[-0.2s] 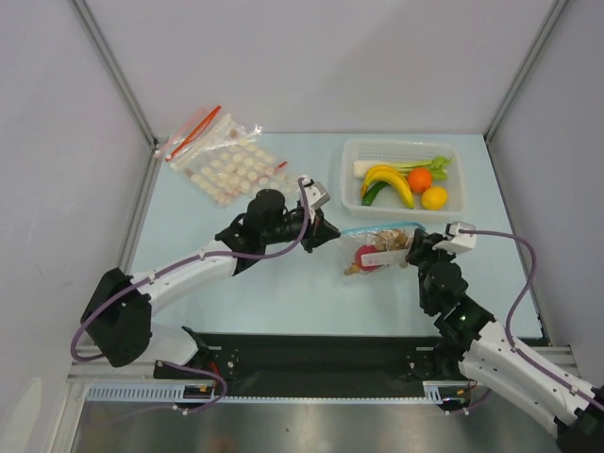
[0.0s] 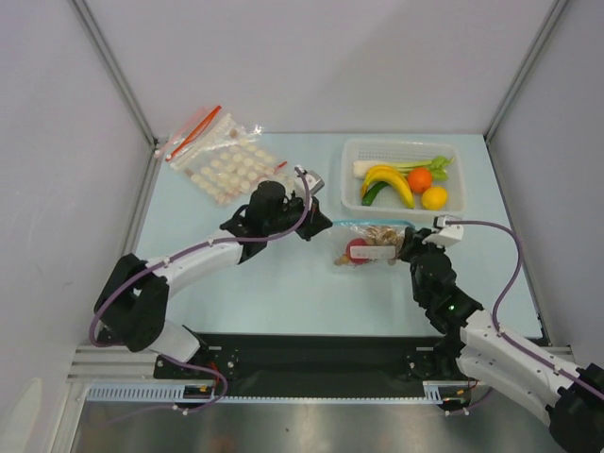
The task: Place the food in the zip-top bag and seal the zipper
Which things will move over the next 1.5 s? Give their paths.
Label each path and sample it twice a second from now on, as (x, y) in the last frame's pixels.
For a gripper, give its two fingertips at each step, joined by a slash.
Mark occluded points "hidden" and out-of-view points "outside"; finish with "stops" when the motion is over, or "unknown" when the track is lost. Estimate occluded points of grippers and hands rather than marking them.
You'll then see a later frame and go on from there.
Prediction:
clear blue-zipper bag of food: (370, 243) (358, 244) (357, 248) (357, 249)
robot's left gripper: (330, 222)/(331, 222) (294, 210)/(316, 223) (245, 210)/(272, 211) (253, 211)/(280, 211)
robot's right gripper: (410, 227)/(410, 227) (399, 218)/(426, 227) (421, 212)/(446, 232) (432, 216)/(458, 238)

